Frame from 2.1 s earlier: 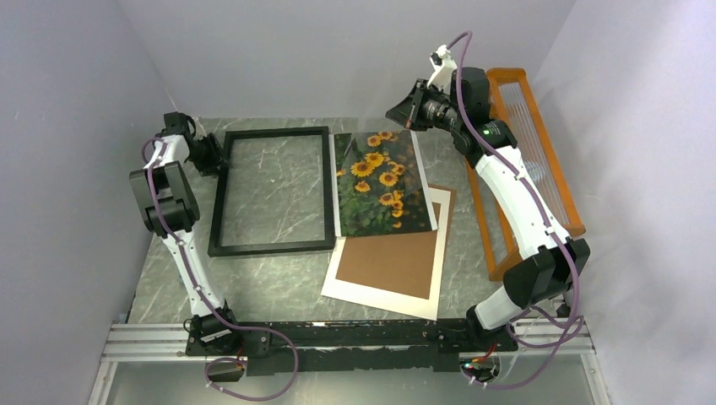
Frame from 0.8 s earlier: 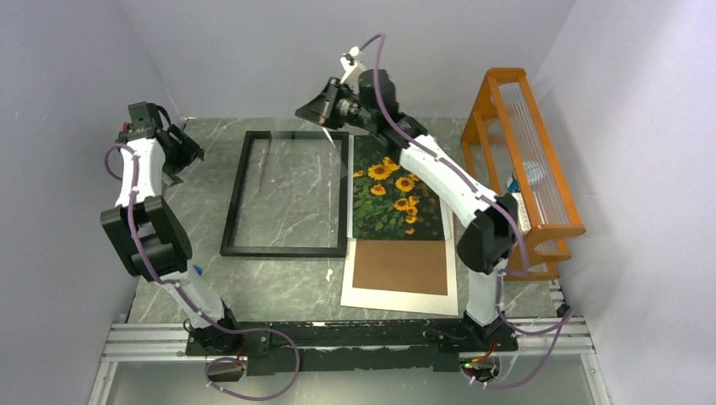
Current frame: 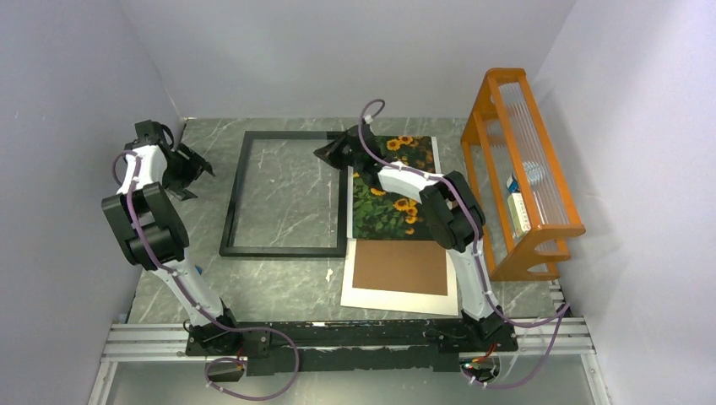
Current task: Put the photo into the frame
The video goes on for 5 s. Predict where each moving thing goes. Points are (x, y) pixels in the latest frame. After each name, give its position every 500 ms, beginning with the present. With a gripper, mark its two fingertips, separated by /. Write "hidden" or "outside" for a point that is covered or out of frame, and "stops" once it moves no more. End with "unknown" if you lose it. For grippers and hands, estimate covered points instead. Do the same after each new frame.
robot's left gripper: (196, 195)/(212, 175) (201, 188)/(215, 168) (212, 179)/(224, 161) (218, 186)/(230, 168) (224, 185)/(236, 169) stops
robot's right gripper: (315, 152)/(315, 152) (314, 157)/(318, 164) (321, 182)/(321, 182) (323, 181)/(323, 181) (324, 187)/(324, 187) stops

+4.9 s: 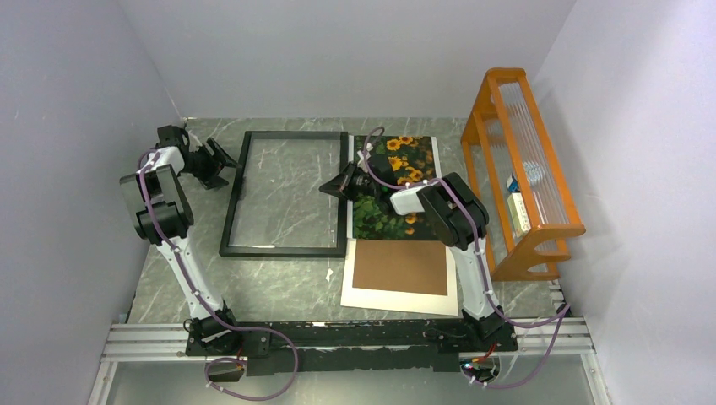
robot's left gripper: (228, 182)/(241, 167) (228, 182)/(241, 167) (228, 182)/(241, 167) (228, 182)/(241, 167) (228, 182)/(241, 167) (228, 182)/(241, 167) (228, 182)/(241, 167) (228, 182)/(240, 167) (221, 185)/(234, 169) (193, 197)/(208, 180) (182, 206)/(197, 187)
robot's right gripper: (319, 189)/(319, 189) (317, 191)/(318, 192) (315, 185)/(315, 185) (318, 194)/(318, 195) (318, 195)/(318, 195) (315, 190)/(315, 190) (313, 186)/(313, 186) (307, 183)/(308, 184) (300, 178)/(300, 178) (284, 158)/(284, 158) (283, 168)/(283, 168)

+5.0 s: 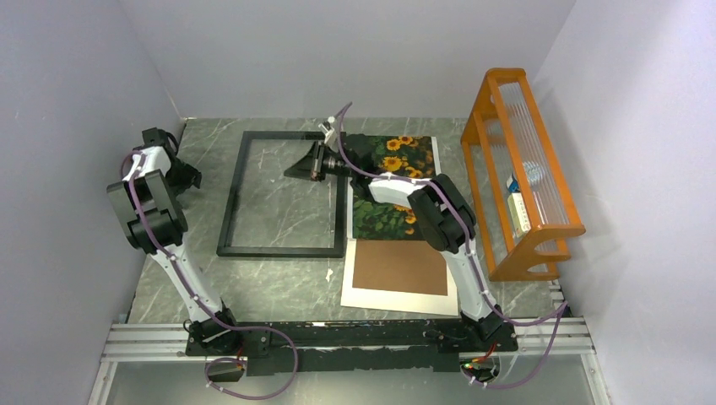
robot's left gripper: (181, 207)/(196, 188) (198, 195)/(212, 176) (219, 184)/(231, 167) (229, 182)/(241, 168) (229, 182)/(242, 169) (230, 181)/(241, 170) (230, 181)/(241, 170) (236, 181)/(244, 172) (232, 191)/(244, 178) (181, 189)/(196, 169) (185, 195)/(199, 171)
robot's right gripper: (285, 173)/(285, 173) (307, 195)/(307, 195) (310, 195)/(310, 195) (312, 197)/(312, 197) (315, 198)/(315, 199) (317, 199)/(317, 199) (316, 199)/(316, 199) (309, 178)/(309, 178) (304, 165)/(304, 165) (275, 134)/(275, 134) (298, 187)/(298, 187)

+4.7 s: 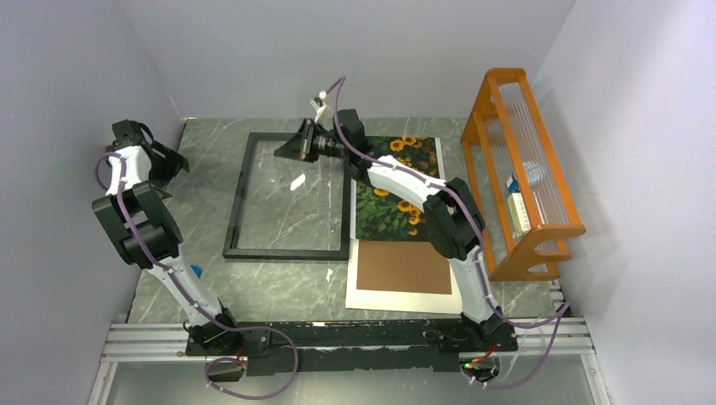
clear plastic sheet: (274, 175) (281, 186) (286, 192) stops
robot's left gripper: (171, 194)/(187, 172) (201, 196)/(212, 174) (230, 187)/(241, 171) (235, 183)/(248, 170) stops
robot's right gripper: (276, 152)/(276, 152) (308, 191)/(308, 191) (315, 197)/(315, 197) stops

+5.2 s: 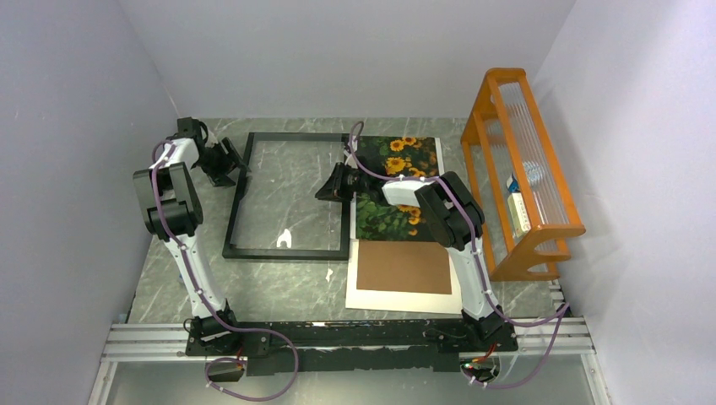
robot's right gripper: (316, 196)/(318, 196) (318, 195)/(319, 196) (319, 200)/(319, 200) (317, 201)/(318, 202) (316, 201)/(317, 202) (315, 201)/(316, 202) (315, 202)/(317, 203) (315, 202)/(317, 203) (312, 200)/(317, 203) (319, 192)/(330, 200) (335, 183)/(346, 189)

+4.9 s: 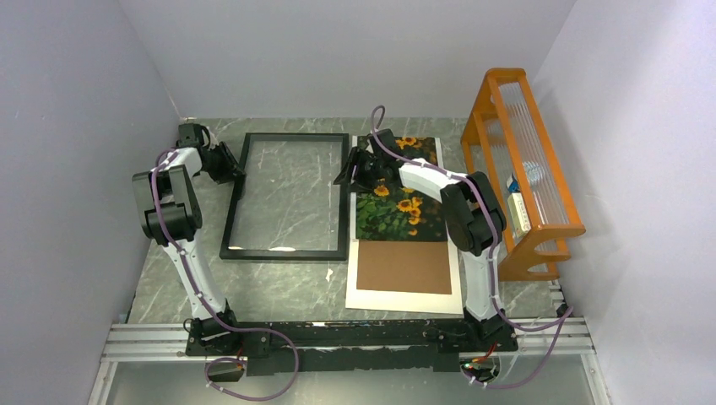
black picture frame: (288, 195) (288, 195) (288, 195) (288, 195) (288, 195) (288, 195) (288, 195) (288, 195) (288, 195) (287, 202) (284, 220)
clear plastic sheet: (288, 195) (288, 195) (288, 195) (288, 195) (288, 195) (288, 195) (288, 195) (288, 195) (288, 195) (287, 202) (284, 220)
robot's left gripper: (236, 178)/(244, 173) (229, 178)/(243, 167) (229, 159)/(244, 147) (241, 146)/(254, 135) (244, 144)/(256, 138) (245, 147)/(255, 141) (245, 149)/(256, 143) (235, 167)/(253, 155) (235, 174)/(255, 162) (240, 175)/(257, 164) (235, 195)/(254, 183)
robot's right gripper: (335, 183)/(347, 189) (330, 167)/(340, 171) (328, 140)/(338, 142) (324, 137)/(332, 139) (323, 142)/(331, 143) (323, 144)/(330, 145) (324, 143)/(334, 145) (337, 139)/(356, 143) (334, 178)/(353, 183) (330, 194)/(346, 199) (328, 228)/(343, 230)

